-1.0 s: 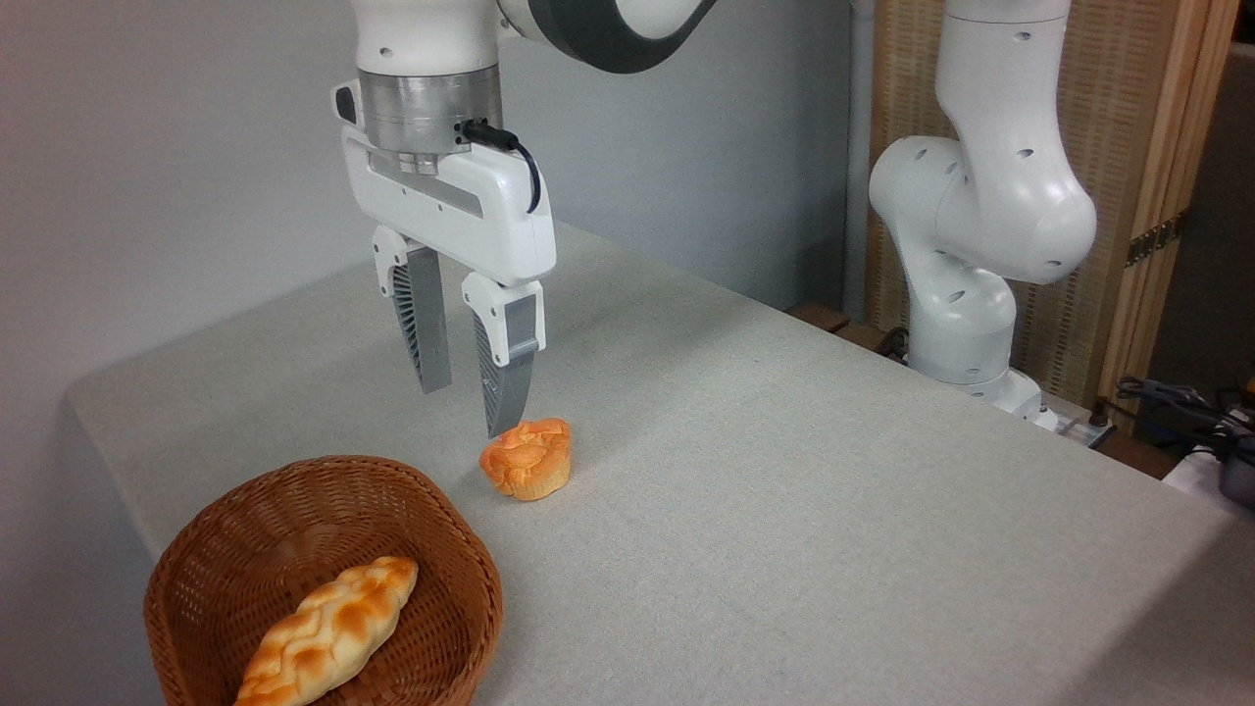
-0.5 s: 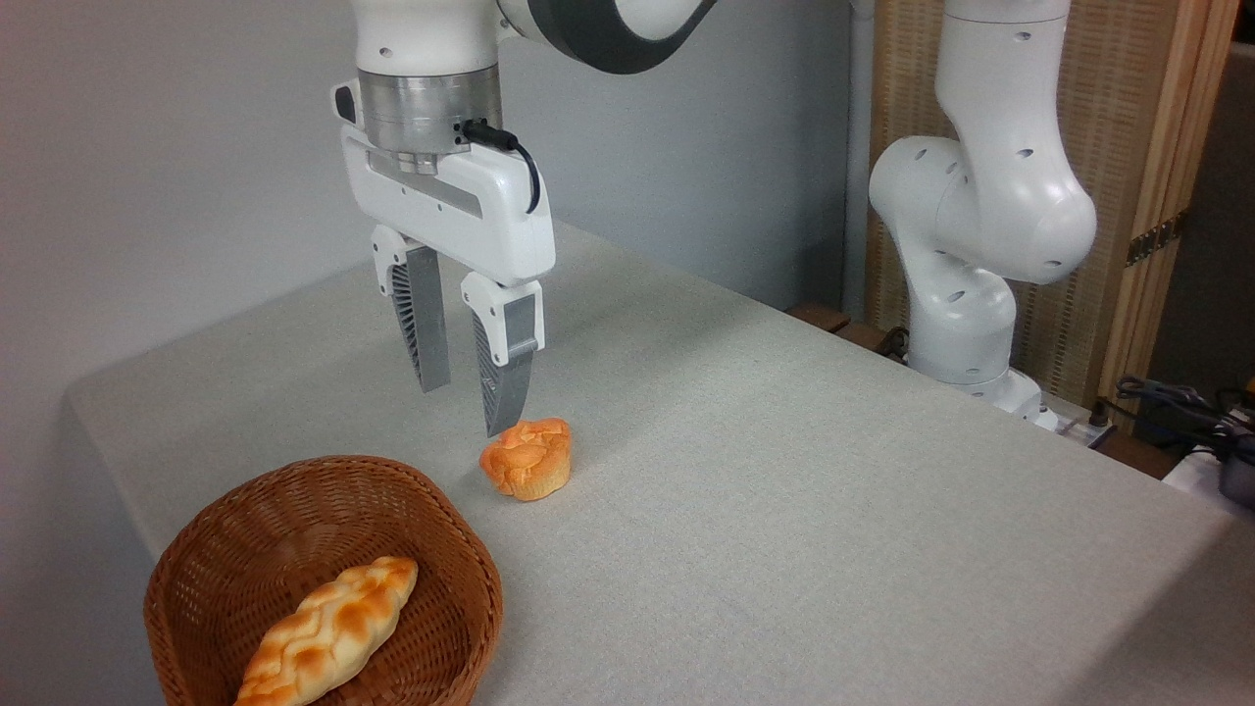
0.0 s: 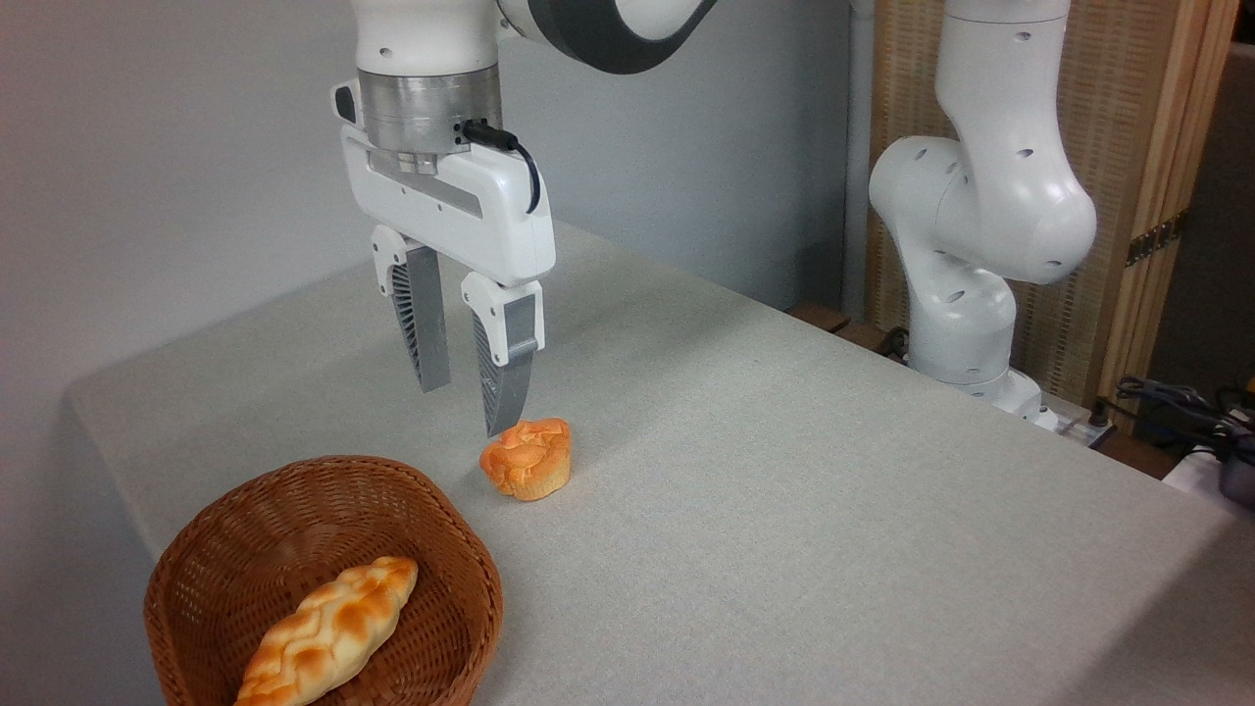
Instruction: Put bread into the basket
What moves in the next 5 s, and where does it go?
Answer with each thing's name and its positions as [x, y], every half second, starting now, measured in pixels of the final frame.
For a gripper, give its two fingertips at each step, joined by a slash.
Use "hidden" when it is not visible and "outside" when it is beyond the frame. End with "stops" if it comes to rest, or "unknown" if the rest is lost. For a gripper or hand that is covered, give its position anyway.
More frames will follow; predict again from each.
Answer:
small round bread roll: [527, 459] [527, 459] [527, 459] [527, 458] [526, 455] [526, 457] [489, 441] [405, 425] [341, 453] [341, 506] [347, 506]
robot gripper: [437, 386]/[500, 433] [457, 384]/[520, 429] [492, 392]/[543, 440] [514, 414]/[551, 463] [514, 439]/[550, 485] [516, 445]/[545, 481] [480, 429]/[504, 460] [397, 411]/[426, 448] [334, 424]/[369, 470] [345, 411]/[392, 472] [416, 406]/[471, 461]

